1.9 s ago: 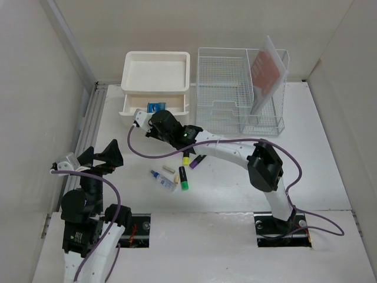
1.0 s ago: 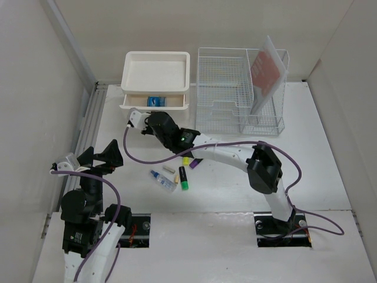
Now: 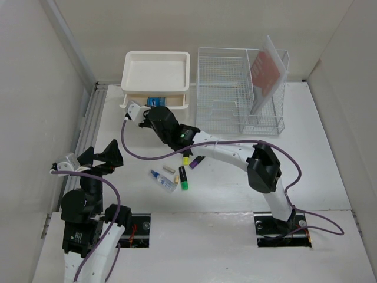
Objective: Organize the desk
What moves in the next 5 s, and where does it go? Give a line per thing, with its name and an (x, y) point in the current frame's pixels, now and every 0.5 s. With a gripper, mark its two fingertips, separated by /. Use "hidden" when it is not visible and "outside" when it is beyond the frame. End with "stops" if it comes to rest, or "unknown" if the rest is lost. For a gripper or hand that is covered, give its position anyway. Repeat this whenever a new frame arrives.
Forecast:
robot's right gripper: (153, 106)/(153, 106) (151, 104)/(151, 104) (153, 125)/(153, 125) (157, 121)/(157, 121) (158, 115)/(158, 115) (159, 110)/(159, 110) (161, 104)/(161, 104) (161, 104)/(161, 104) (162, 104)/(162, 104) (162, 103)/(162, 103) (163, 127)/(167, 117)

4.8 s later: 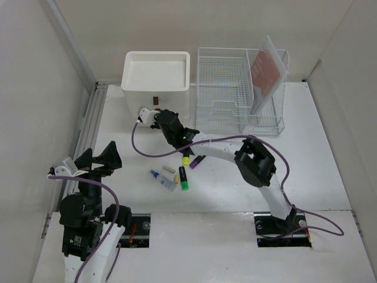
robot's left gripper: (90, 148)/(112, 141) (100, 141)/(122, 135) (138, 135)/(148, 131) (149, 119)/(159, 116) (148, 118)/(158, 116) (151, 118)/(160, 116) (152, 114)/(161, 113) (152, 113)/(161, 112) (154, 112)/(160, 111) (158, 112)/(159, 112) (157, 116)/(158, 116)
robot's right gripper: (166, 110)/(166, 110) (172, 117)/(184, 97) (214, 109)/(224, 96) (221, 117)/(227, 101) (218, 119)/(224, 104) (217, 119)/(223, 104) (216, 119)/(223, 105) (216, 120)/(222, 105) stops

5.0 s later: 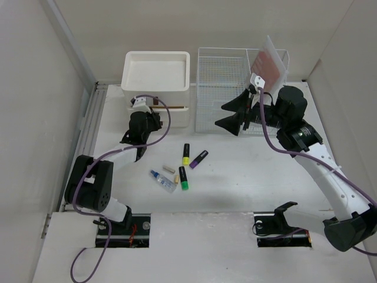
robot's left gripper: (157, 116)/(158, 116) (158, 125)/(159, 125) (150, 131)/(164, 129) (141, 130)/(158, 127) (122, 123)/(143, 122) (106, 140)/(129, 138) (104, 141)/(127, 138) (103, 141)/(126, 139) (102, 142)/(125, 140) (101, 143)/(124, 140) (98, 145)/(121, 142)
robot's right gripper: (215, 121)/(221, 107) (214, 122)/(220, 108) (213, 122)/(219, 108) (209, 128)/(213, 114) (177, 169)/(177, 157) (161, 187)/(164, 177) (156, 182)/(162, 174) (159, 184)/(166, 176) (161, 184)/(166, 179) (164, 182)/(167, 176) (154, 147)/(155, 139)

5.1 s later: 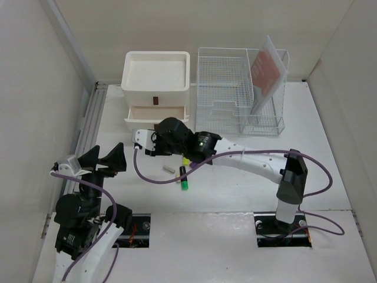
robot's right gripper: (155, 144)/(156, 136) (160, 109)/(160, 101) (162, 120)/(161, 113) (167, 117)/(166, 110) (167, 117)/(166, 108) (163, 113)/(163, 113) (157, 136)/(157, 136) (159, 132)/(159, 132) (158, 126)/(158, 126) (161, 126)/(161, 126) (161, 120)/(161, 120)

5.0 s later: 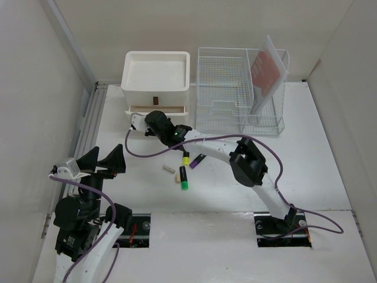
robot's left gripper: (97, 146)/(120, 143) (97, 146)/(120, 143) (97, 146)/(120, 143) (97, 146)/(120, 143) (99, 145)/(121, 142) (134, 139)/(145, 136) (152, 137)/(164, 135) (154, 122)/(164, 121) (154, 125)/(162, 123) (155, 127)/(162, 126) (158, 125)/(164, 123)
robot's right gripper: (161, 120)/(161, 120) (163, 116)/(163, 116) (165, 113)/(165, 113) (166, 112)/(166, 112) (166, 134)/(167, 129) (189, 101)/(201, 84) (204, 110)/(213, 95) (203, 113)/(211, 98) (202, 114)/(210, 98) (202, 115)/(209, 99) (201, 117)/(208, 101)

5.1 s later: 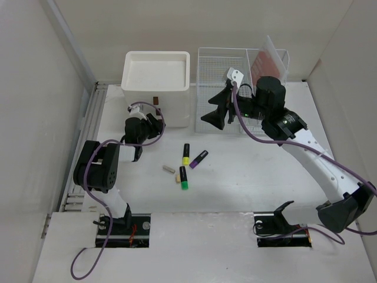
white bottom drawer: (160, 121) (160, 121) (160, 121) (160, 121) (160, 121) (160, 121) (160, 121) (160, 120) (160, 122) (160, 126) (161, 129)
robot's left gripper: (158, 125)/(164, 123) (156, 125)/(162, 123) (156, 124)/(161, 122) (157, 125)/(162, 123) (157, 123)/(162, 121) (159, 122)/(163, 121) (161, 121)/(163, 120) (161, 121)/(163, 120) (161, 126)/(162, 125) (161, 134)/(162, 134) (161, 140)/(162, 140)
robot's right gripper: (201, 117)/(208, 101) (200, 118)/(207, 103) (200, 119)/(206, 103) (200, 119)/(206, 104) (200, 120)/(205, 104) (200, 120)/(205, 104) (200, 121)/(205, 105) (200, 122)/(205, 106) stops

